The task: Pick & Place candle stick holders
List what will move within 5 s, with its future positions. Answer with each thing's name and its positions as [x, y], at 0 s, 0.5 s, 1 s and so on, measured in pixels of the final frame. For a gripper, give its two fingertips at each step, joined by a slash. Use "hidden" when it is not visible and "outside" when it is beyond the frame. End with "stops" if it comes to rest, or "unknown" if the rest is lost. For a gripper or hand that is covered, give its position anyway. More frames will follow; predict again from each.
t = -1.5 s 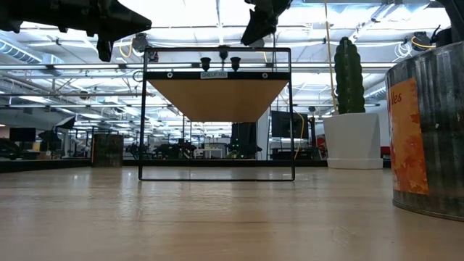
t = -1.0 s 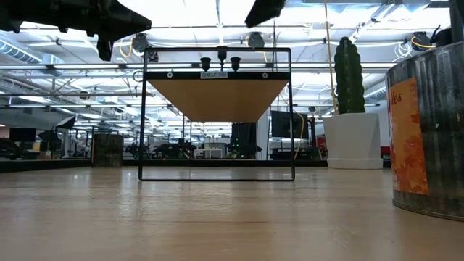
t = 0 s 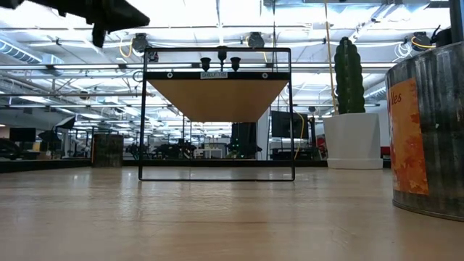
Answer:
robot's left gripper: [150, 21]/[151, 19] [147, 35]/[148, 34] [138, 81]/[139, 81] [120, 110]/[122, 109] [120, 110]/[122, 110] [125, 110]/[129, 109] [120, 123]/[133, 121] [116, 138]/[128, 139] [114, 137]/[126, 138] [116, 148]/[121, 149] [119, 141]/[119, 141]

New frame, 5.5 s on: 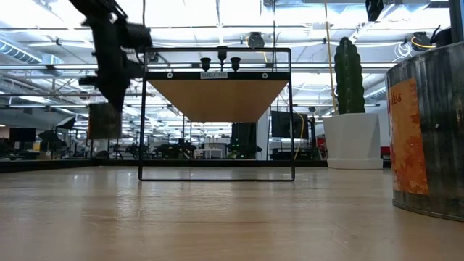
corrugated metal candle holder with orange label: [104, 121] [133, 93] [161, 65] [187, 50] [191, 56] [198, 58] [200, 63] [199, 66] stops
robot's left gripper: [118, 114]/[119, 114] [119, 77]/[119, 77] [161, 31]/[161, 31] [199, 33]/[199, 33] [203, 43]/[203, 43] [209, 43]/[209, 43] [211, 51]/[211, 51] [212, 55]/[213, 54] [214, 55]/[215, 53] [210, 42]/[211, 40] [186, 10]/[188, 8]

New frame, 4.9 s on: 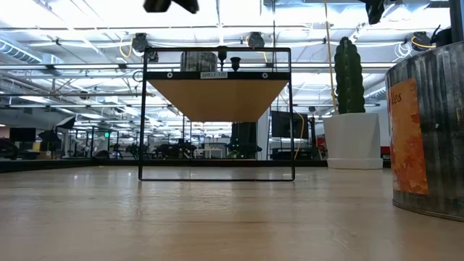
robot's left gripper: [195, 14]/[197, 11] [134, 4]/[136, 2] [107, 9]/[110, 7] [101, 12]/[103, 10] [69, 9]/[72, 7] [12, 45]/[16, 43] outside/[4, 61] outside outside outside outside

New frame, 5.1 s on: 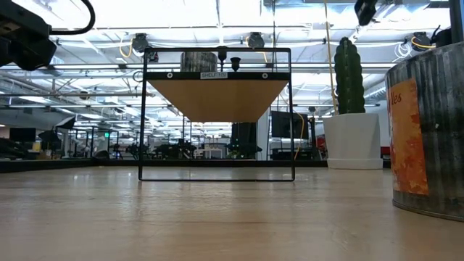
corrugated metal candle holder with white picture label: hidden hidden [4, 54] [26, 25] [70, 10] [121, 9] [170, 13] [199, 26] [210, 38] [211, 41] [212, 51]
robot's left gripper: outside outside outside outside outside outside outside outside [216, 13]/[216, 13] [218, 19]/[218, 19] [223, 33]/[223, 33]

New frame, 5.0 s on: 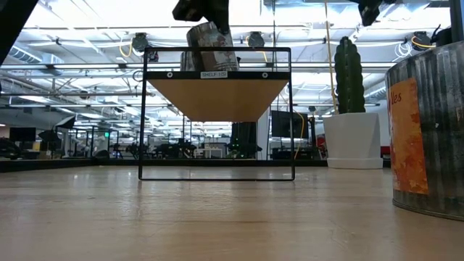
robot's left gripper: [223, 33]/[223, 33] [224, 32]/[224, 32] [224, 33]/[226, 32] [231, 29]/[232, 27] [231, 30]/[232, 28] [232, 30]/[233, 29] stops
robot's right gripper: outside [338, 2]/[338, 2] outside stops

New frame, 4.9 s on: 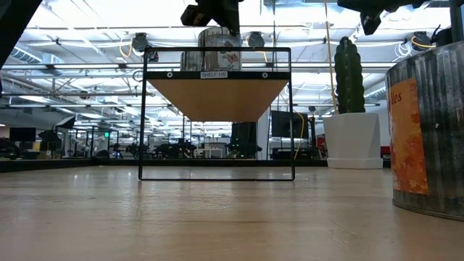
robot's left gripper: [233, 34]/[235, 32] [235, 31]/[236, 30] [236, 32]/[238, 30] [236, 32]/[238, 30] [234, 36]/[247, 22] outside outside outside outside [139, 13]/outside [115, 22]/outside

